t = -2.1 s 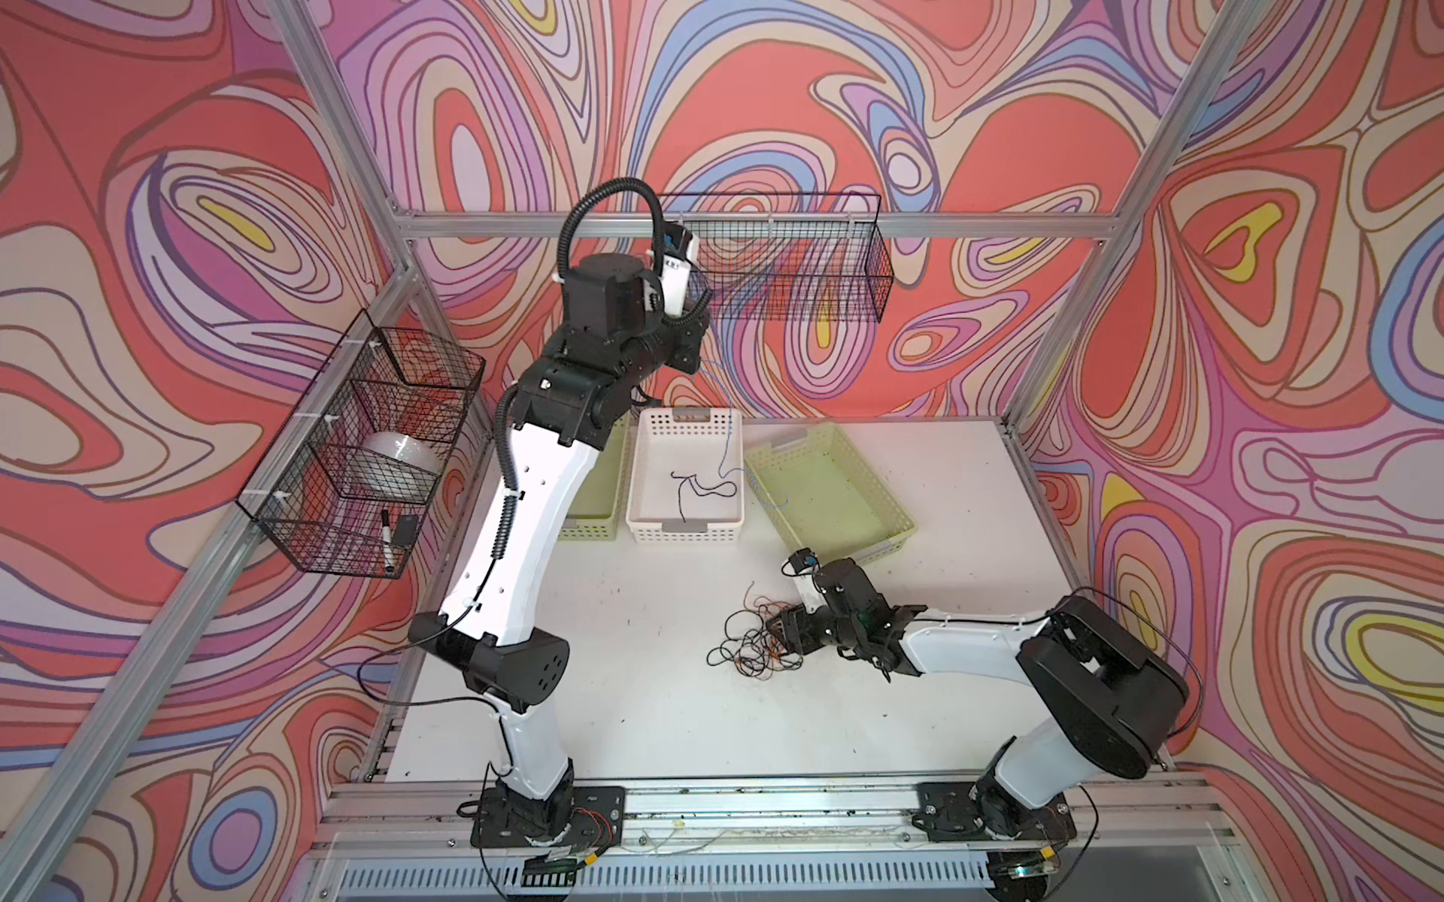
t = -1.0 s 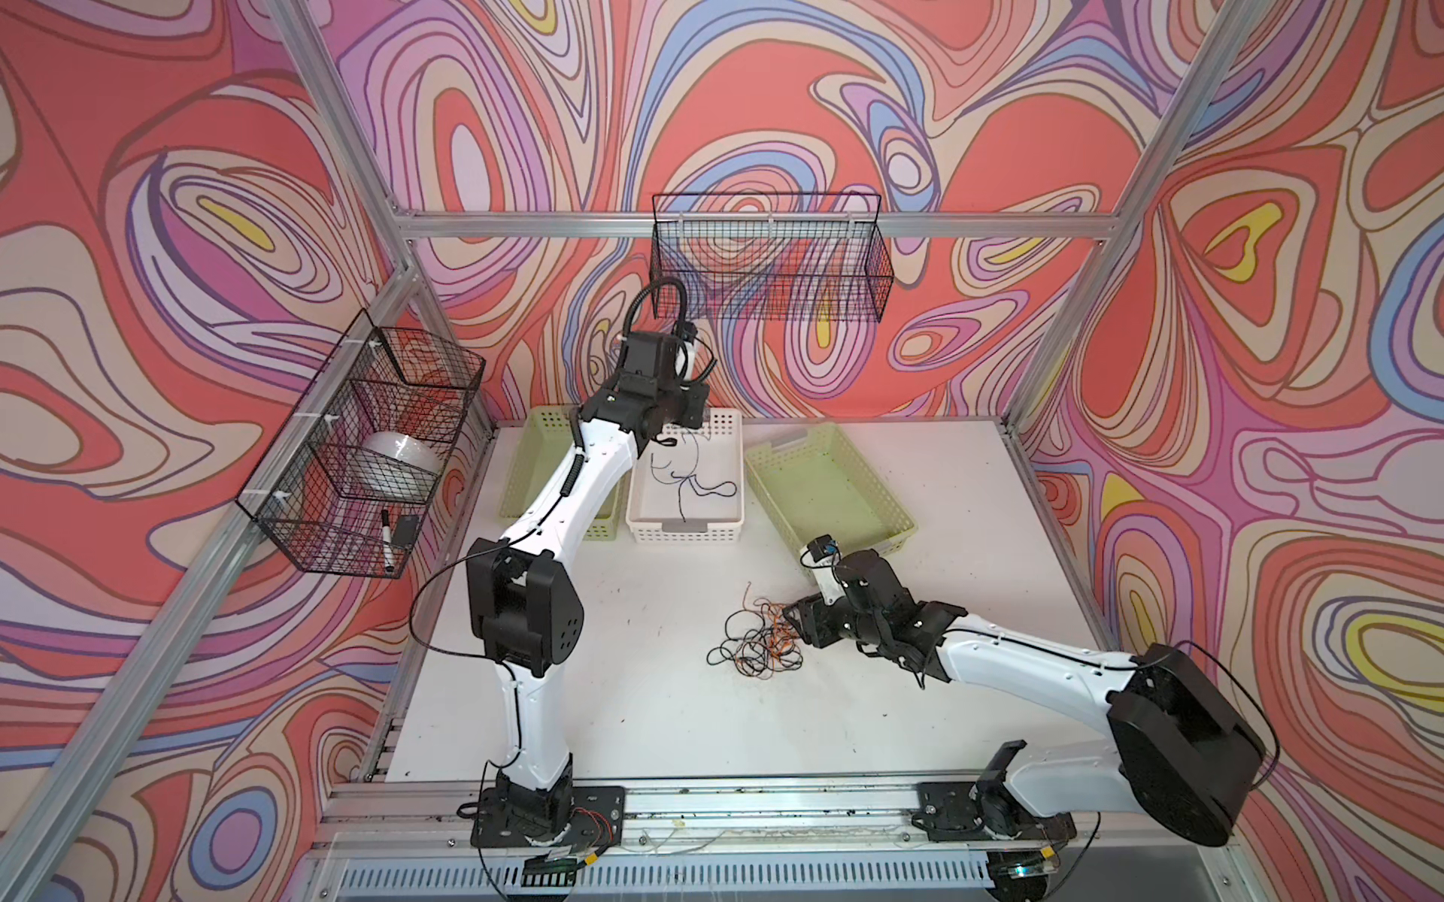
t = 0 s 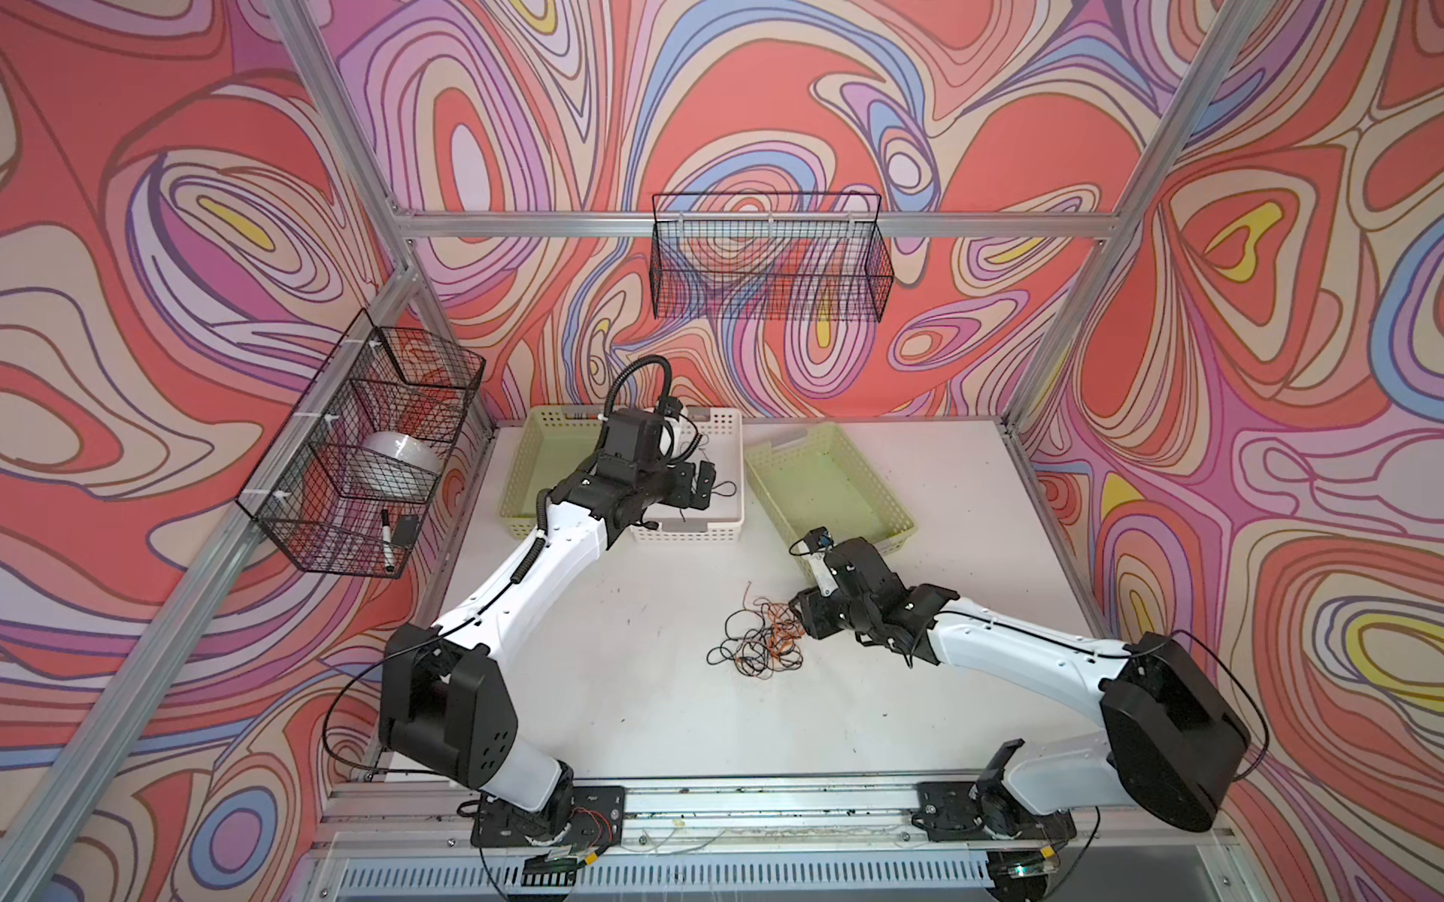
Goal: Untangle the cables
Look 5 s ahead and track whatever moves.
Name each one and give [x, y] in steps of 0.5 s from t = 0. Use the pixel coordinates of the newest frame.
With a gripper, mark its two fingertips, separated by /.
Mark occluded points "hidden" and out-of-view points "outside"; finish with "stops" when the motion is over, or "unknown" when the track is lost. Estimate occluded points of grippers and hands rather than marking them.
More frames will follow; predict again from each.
orange cable: [776, 634] [778, 634] [779, 631] [771, 608] [726, 556] [747, 585] [751, 585] [747, 585] [742, 586] [733, 600] [736, 581]
black cable: [747, 645] [747, 645] [747, 645] [741, 633] [721, 585] [741, 581] [752, 576] [753, 573] [752, 571] [749, 593] [752, 608]
orange and black cable bundle: [765, 640] [765, 640] [765, 640] [758, 624] [724, 571] [747, 586] [753, 583] [750, 583] [746, 584] [740, 602] [746, 611]
robot's left gripper: [661, 464]/[714, 475] [632, 524]/[687, 530] [625, 528]/[680, 535] [657, 543]/[705, 559] [708, 542]/[753, 563] [753, 527]/[753, 527] [774, 511]/[774, 511] [796, 490]/[796, 490] [799, 479]/[799, 479] [787, 425]/[787, 425] [738, 339]/[738, 339]
robot's right gripper: [791, 606]/[813, 597] [746, 593]/[766, 580] [737, 591]/[740, 588] [733, 534]/[733, 534] [739, 514]/[739, 514] [746, 520]/[748, 518] [778, 543]/[803, 528] [761, 571]/[782, 557] [756, 578]/[756, 578] [762, 614]/[762, 614] [769, 627]/[769, 627]

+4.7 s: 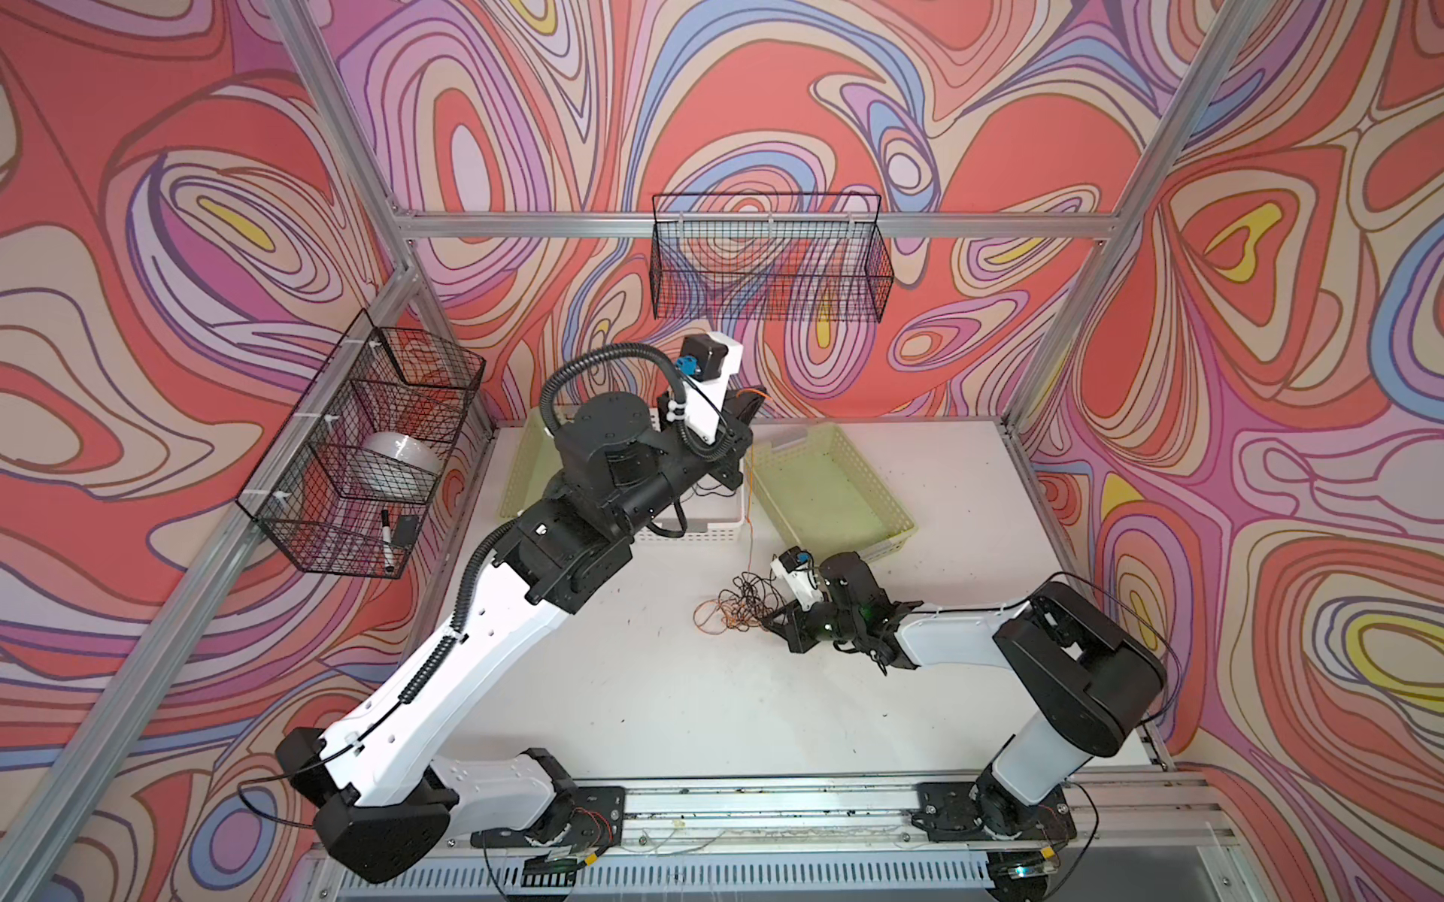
orange cable: [731, 593] [740, 573] [735, 576] [733, 577] [736, 568] [739, 572] [747, 564] [771, 560] stops
black cable: [749, 600] [754, 613] [746, 618] [742, 620] [756, 585] [765, 573] [768, 565] stops
orange and black cable bundle: [740, 607] [749, 613] [739, 620] [736, 622] [749, 589] [758, 574] [765, 565] [783, 565] [786, 568] [776, 574] [773, 567]
robot's left gripper: [766, 393]/[766, 393] [736, 338]/[736, 338] [757, 362]/[757, 362] [755, 367]/[755, 367] [732, 420]/[732, 420] [683, 491]/[724, 518] [672, 500]/[724, 537] [631, 498]/[687, 533] [714, 503]/[752, 542] [760, 484]/[779, 503] [773, 496]/[773, 496]
robot's right gripper: [764, 622]/[764, 622] [771, 631]/[777, 628] [763, 575]/[783, 554] [736, 565]/[747, 547] [756, 535]/[756, 535] [773, 506]/[773, 506] [774, 503]/[774, 503] [798, 492]/[798, 492] [787, 502]/[787, 502] [780, 515]/[780, 515] [782, 517]/[783, 515]

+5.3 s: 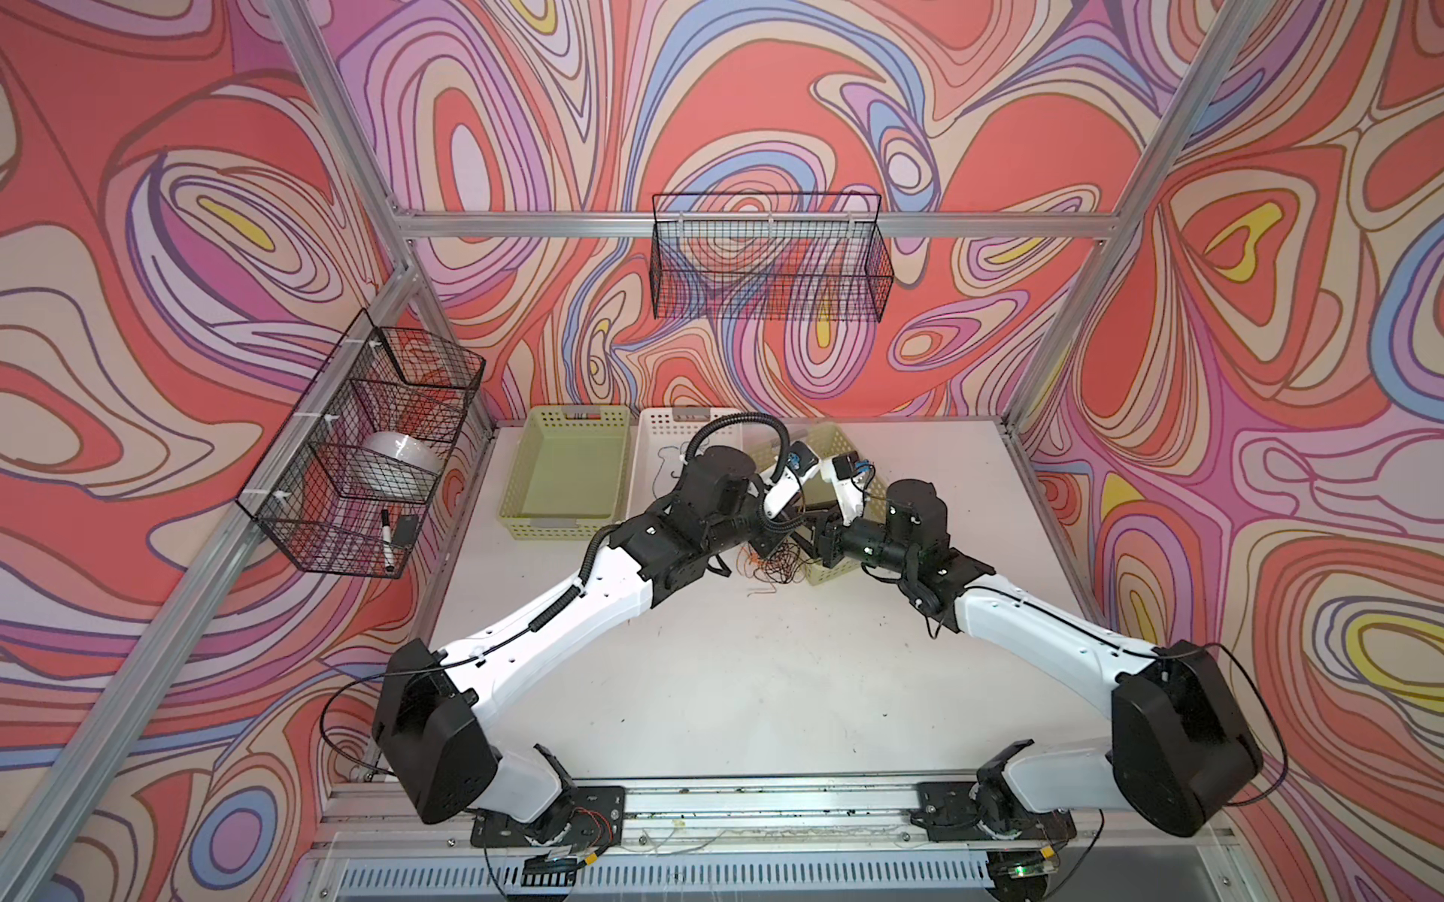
orange cable: [769, 561] [759, 568] [750, 565] [745, 540] [737, 527] [725, 539] [706, 552] [696, 588] [705, 611] [715, 616] [722, 613]
black cable: [774, 557] [760, 592] [752, 616] [755, 616] [757, 619] [756, 622] [756, 601] stops
orange and black cable bundle: [772, 561] [759, 587] [751, 604] [753, 604] [755, 607] [754, 609] [757, 593] stops
robot's left gripper: [798, 496]/[798, 496] [795, 463]/[795, 463] [778, 401]/[778, 401] [744, 340]/[744, 340] [721, 322]/[721, 322] [715, 370]/[715, 370] [683, 396]/[683, 396] [670, 493]/[694, 509] [683, 508]/[720, 537] [724, 527]/[751, 558] [764, 536]/[764, 536]
robot's right gripper: [778, 520]/[789, 513] [766, 539]/[771, 538] [739, 590]/[744, 588] [742, 600]/[752, 598] [748, 608]/[766, 600] [746, 583]/[767, 568] [749, 563]/[749, 563] [752, 537]/[752, 537] [755, 554]/[755, 554] [757, 558]/[757, 558] [759, 568]/[771, 556]

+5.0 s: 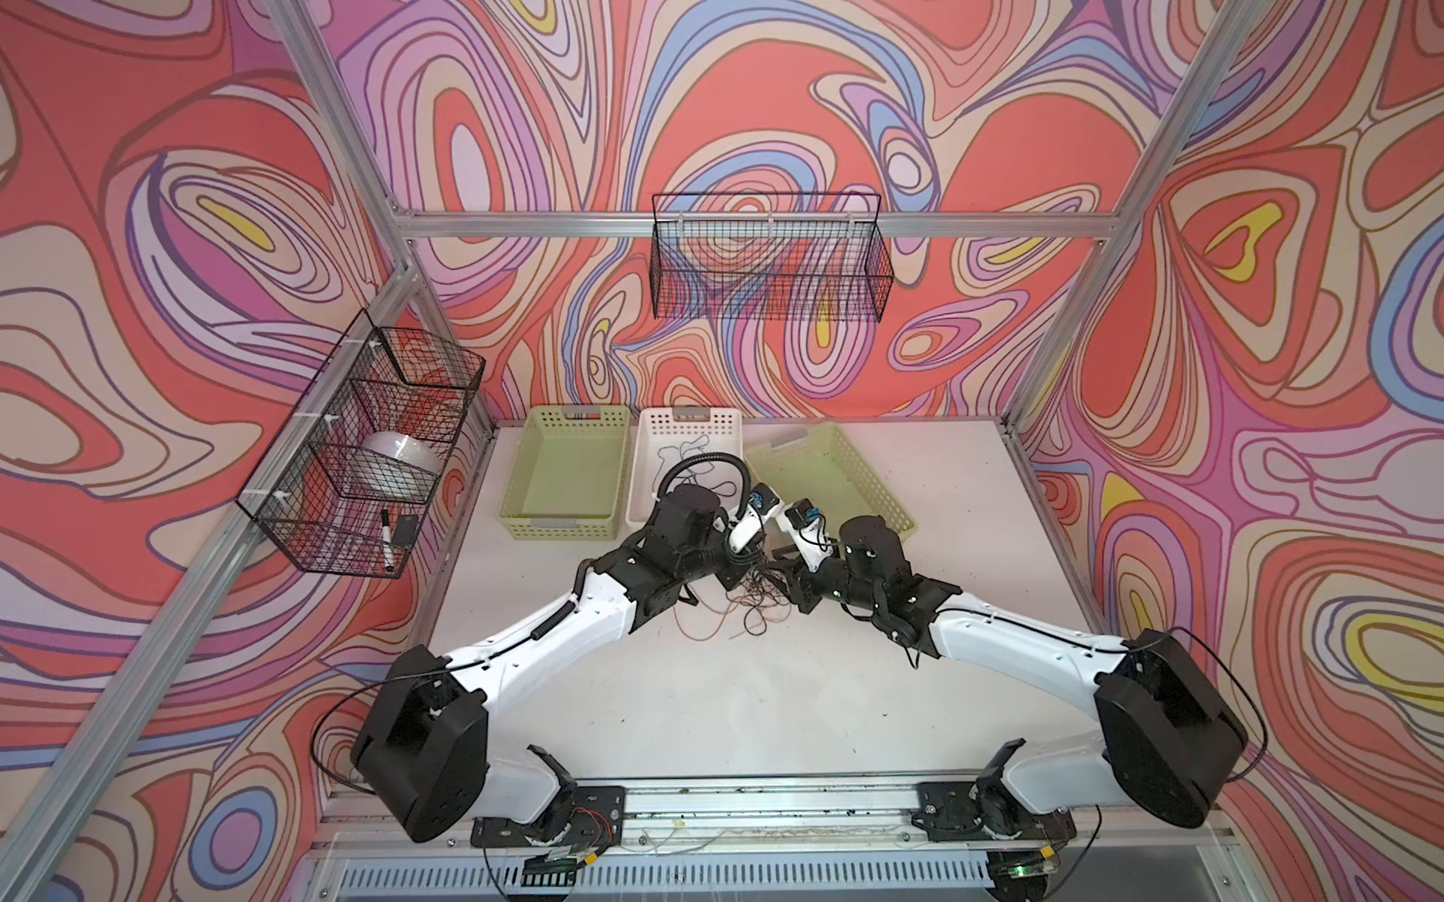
orange cable: [722, 613] [724, 622] [756, 622] [742, 620] [711, 616] [715, 617] [726, 601] [746, 527] [787, 474] [810, 447] [827, 433]
orange and black cable bundle: [760, 591] [749, 589] [753, 597] [764, 604] [778, 611] stops
robot's left gripper: [764, 536]/[764, 536] [773, 516]/[773, 516] [766, 428]/[766, 428] [724, 424]/[724, 424] [716, 437]/[716, 437] [736, 428]/[736, 428] [739, 421]/[739, 421] [681, 437]/[681, 437] [680, 453]/[720, 473] [683, 487]/[721, 503] [688, 487]/[726, 502]
robot's right gripper: [759, 568]/[771, 556] [756, 562]/[758, 561] [766, 598]/[766, 597] [783, 584]/[796, 579] [758, 585]/[777, 566] [714, 593]/[726, 578] [709, 590]/[709, 590] [765, 496]/[765, 496] [828, 386]/[828, 386] [858, 338]/[858, 338] [872, 276]/[872, 276]

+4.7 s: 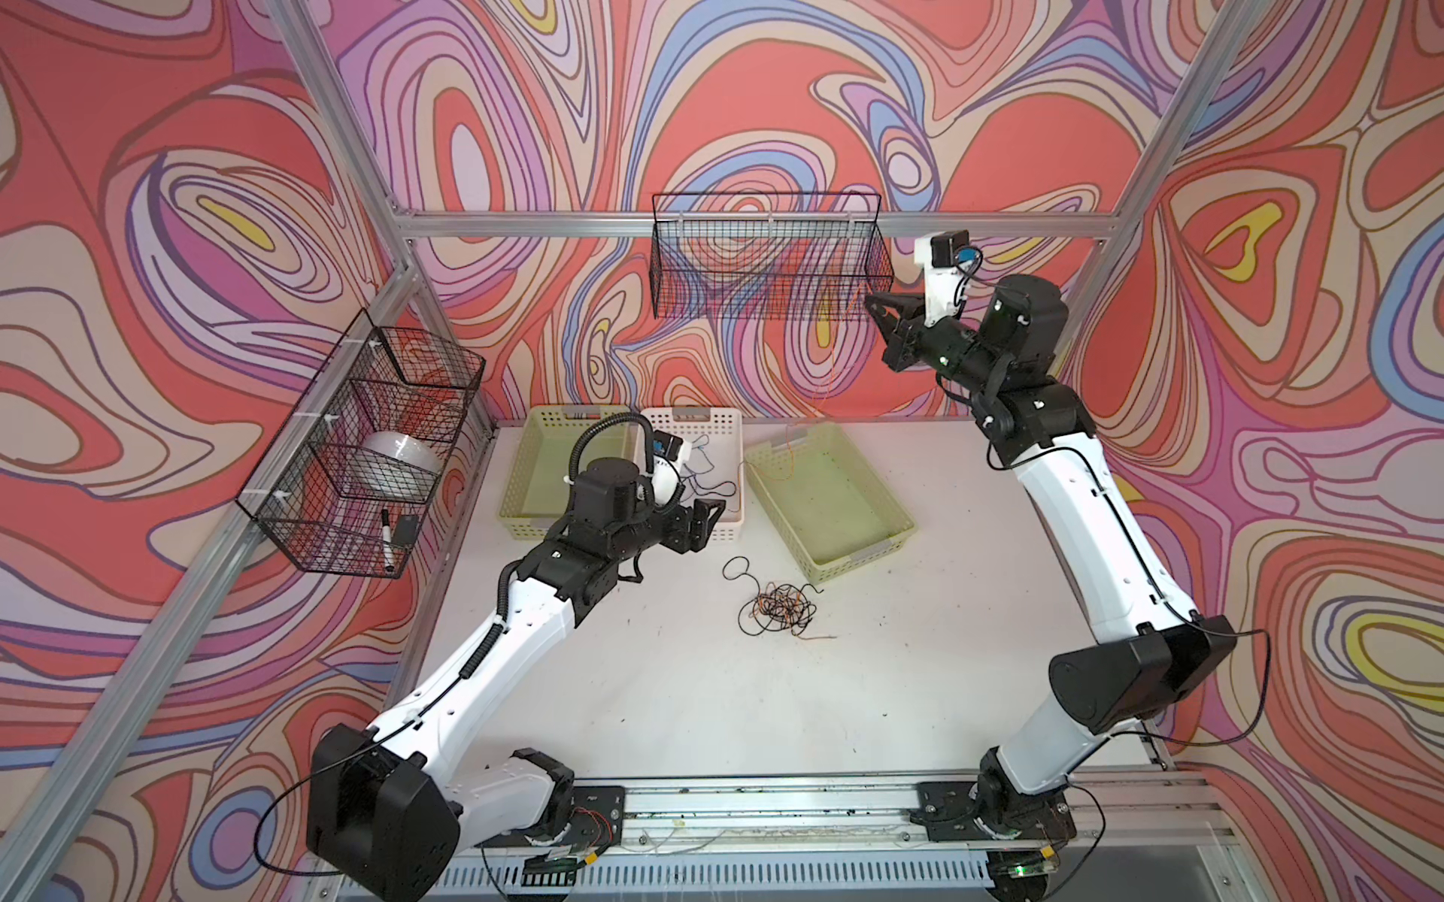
orange cable: [826, 428] [827, 437] [839, 444] [852, 450] [856, 442] [836, 437] [852, 421] [848, 434] [836, 455] [814, 491] [814, 488]
robot's left gripper: [686, 489]/[723, 504] [690, 487]/[727, 502] [693, 490]/[729, 505] [692, 491]/[728, 505] [692, 491]/[728, 505] [690, 498]/[726, 512] [688, 499]/[723, 513] [686, 504]/[722, 518] [686, 505]/[722, 519] [692, 525]/[728, 540] [688, 545]/[724, 556]
robot's right gripper: [869, 299]/[869, 299] [877, 266]/[877, 266] [881, 265]/[881, 265] [856, 392]/[856, 392] [851, 333]/[851, 333] [884, 261]/[884, 261] [873, 278]/[873, 278] [849, 360]/[849, 360] [863, 332]/[863, 332] [824, 435]/[842, 430] [822, 444]/[854, 436]

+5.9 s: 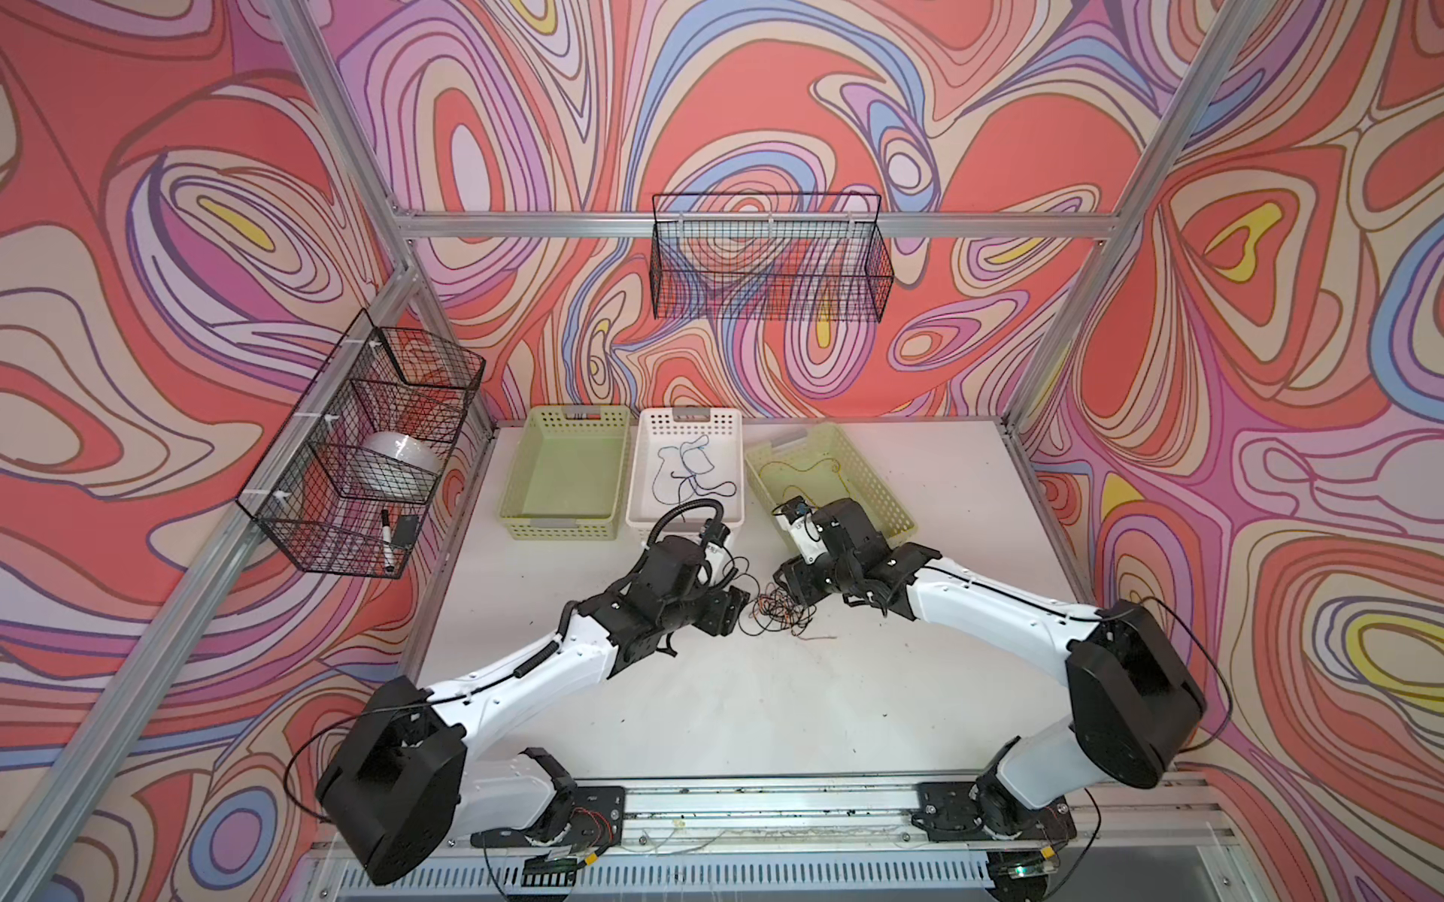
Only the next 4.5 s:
black cable: [767, 600] [767, 600] [767, 600] [771, 596] [780, 577] [778, 518] [749, 441] [681, 445] [614, 449] [573, 451]
robot's left gripper: [713, 580]/[746, 596] [768, 566]/[795, 583] [778, 584]/[787, 590] [791, 561]/[791, 561] [801, 539]/[801, 539] [813, 444]/[813, 444] [769, 354]/[769, 354] [709, 340]/[709, 340] [619, 372]/[619, 372] [579, 401]/[580, 401]
robot's right gripper: [775, 578]/[797, 565] [835, 546]/[853, 541] [844, 565]/[863, 560] [812, 590]/[839, 581] [778, 576]/[802, 572] [773, 597]/[783, 595] [772, 609]/[790, 605] [777, 597]/[801, 587] [780, 587]/[803, 576] [795, 586]/[817, 580]

